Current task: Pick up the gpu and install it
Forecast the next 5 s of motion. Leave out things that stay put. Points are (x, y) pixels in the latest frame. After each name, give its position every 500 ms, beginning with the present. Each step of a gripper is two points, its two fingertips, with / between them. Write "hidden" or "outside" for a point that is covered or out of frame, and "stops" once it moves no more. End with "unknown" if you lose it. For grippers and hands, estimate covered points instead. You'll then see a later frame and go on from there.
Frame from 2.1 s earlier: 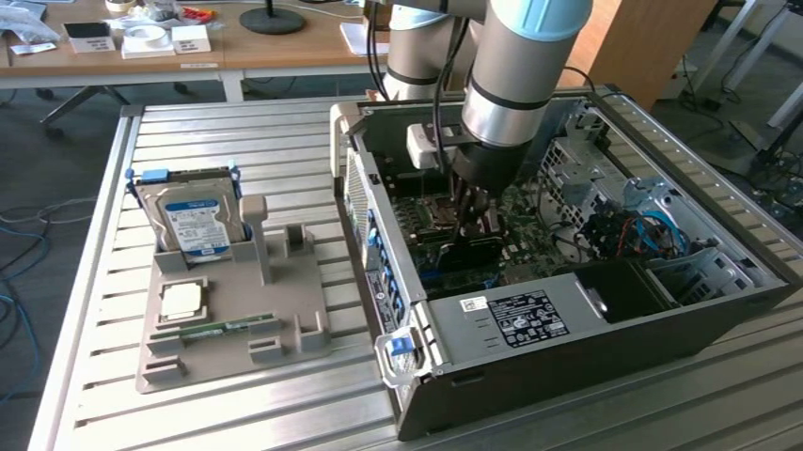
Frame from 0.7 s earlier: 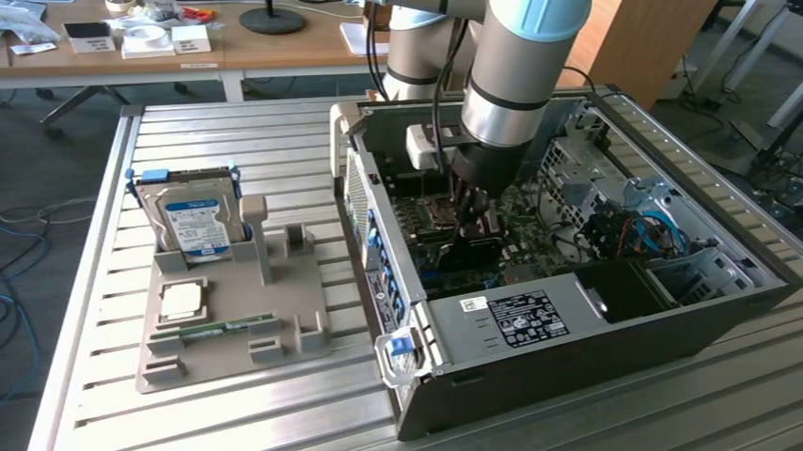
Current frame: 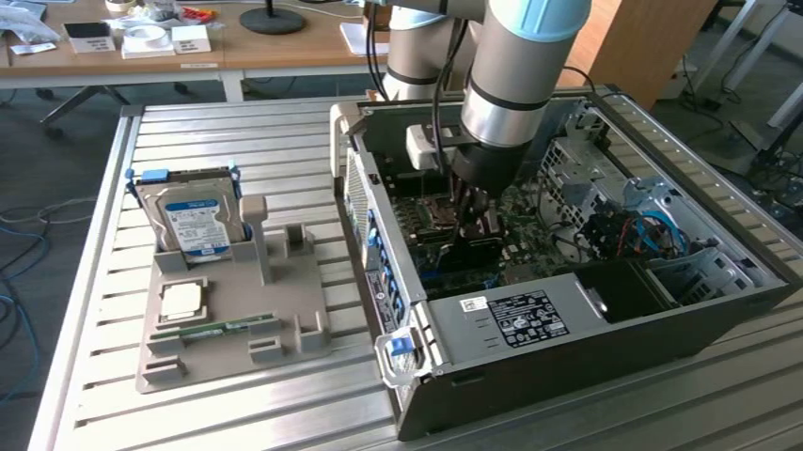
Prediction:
gripper: (459, 240)/(459, 240) (459, 240)/(459, 240) (459, 239)/(459, 240) (460, 236)/(460, 236) (462, 230)/(462, 231) (464, 224)/(464, 224) (466, 218)/(466, 218) (467, 212)/(468, 212) (470, 204)/(470, 205) stops

